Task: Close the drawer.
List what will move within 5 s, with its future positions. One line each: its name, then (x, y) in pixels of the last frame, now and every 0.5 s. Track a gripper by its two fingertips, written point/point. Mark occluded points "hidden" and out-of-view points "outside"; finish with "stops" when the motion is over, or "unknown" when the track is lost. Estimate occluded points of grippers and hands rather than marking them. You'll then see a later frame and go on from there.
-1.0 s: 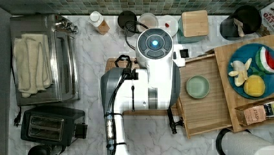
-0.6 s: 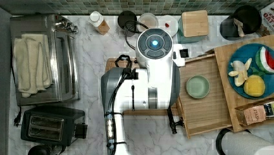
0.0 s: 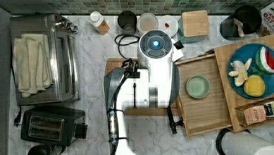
wooden drawer with black handle: (203, 95) (203, 95) (203, 95) (203, 95) (204, 94) (206, 94) (209, 93) (215, 92) (225, 89) (239, 86) (247, 84)
small green bowl: (198, 87) (198, 87) (198, 87) (198, 87) (199, 87) (201, 86) (203, 85) (208, 84) (218, 82) hidden hidden
gripper: (154, 74)/(150, 73) (151, 78)/(147, 78) (150, 87)/(146, 88) (147, 97)/(143, 99) (144, 102)/(142, 103) (149, 98)/(147, 100) (164, 102)/(162, 104) (175, 103)/(172, 105) (183, 97)/(180, 98) (200, 92)/(196, 93) (204, 88)/(201, 89)

